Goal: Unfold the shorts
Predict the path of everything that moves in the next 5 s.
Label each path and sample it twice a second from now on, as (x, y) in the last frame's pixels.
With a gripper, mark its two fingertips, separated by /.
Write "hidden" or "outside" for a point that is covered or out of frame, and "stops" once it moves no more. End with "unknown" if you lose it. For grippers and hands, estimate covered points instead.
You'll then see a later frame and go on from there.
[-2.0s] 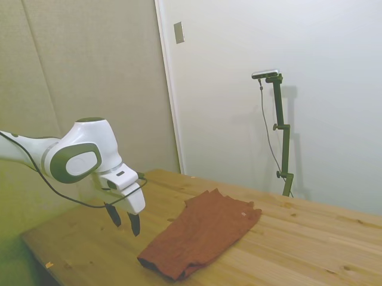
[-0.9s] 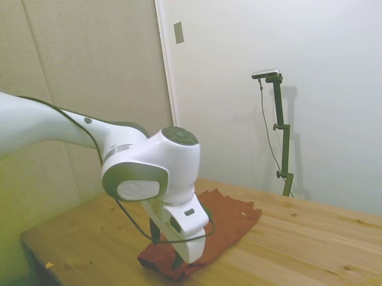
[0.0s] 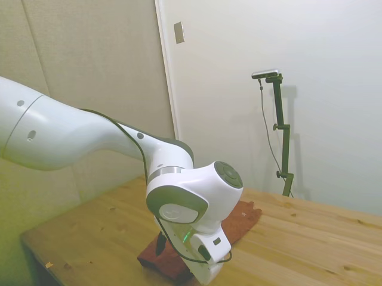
rust-red shorts: (201, 232) (201, 232) (201, 232) (200, 232) (197, 232) (192, 231) (188, 230) (185, 230) stops
gripper: (179, 282)/(161, 256) (178, 282)/(161, 261) (175, 277)/(166, 265) (172, 269)/(170, 267) (160, 240)/(160, 240) (149, 217)/(149, 217) (136, 215)/(136, 215) (130, 210)/(126, 209) (136, 200)/(124, 197) (186, 187)/(170, 180) (227, 217)/(215, 202)

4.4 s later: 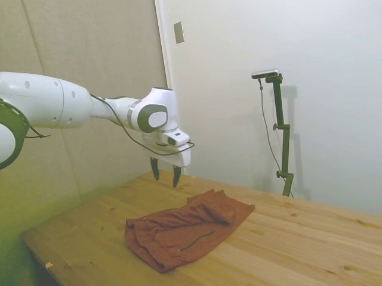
rust-red shorts: (184, 231) (184, 231) (184, 231) (184, 231) (184, 231) (184, 231) (184, 231) (184, 231) (185, 229) (184, 226) (181, 224)
gripper: (173, 186)/(158, 179) (223, 213)/(210, 200) (230, 217)/(225, 199) (216, 219)/(213, 201) (219, 227)/(215, 207) (224, 225)/(219, 206) (225, 221)/(222, 210) (224, 217)/(223, 215) (209, 195)/(209, 195) (184, 176)/(184, 176) (171, 173)/(171, 173)

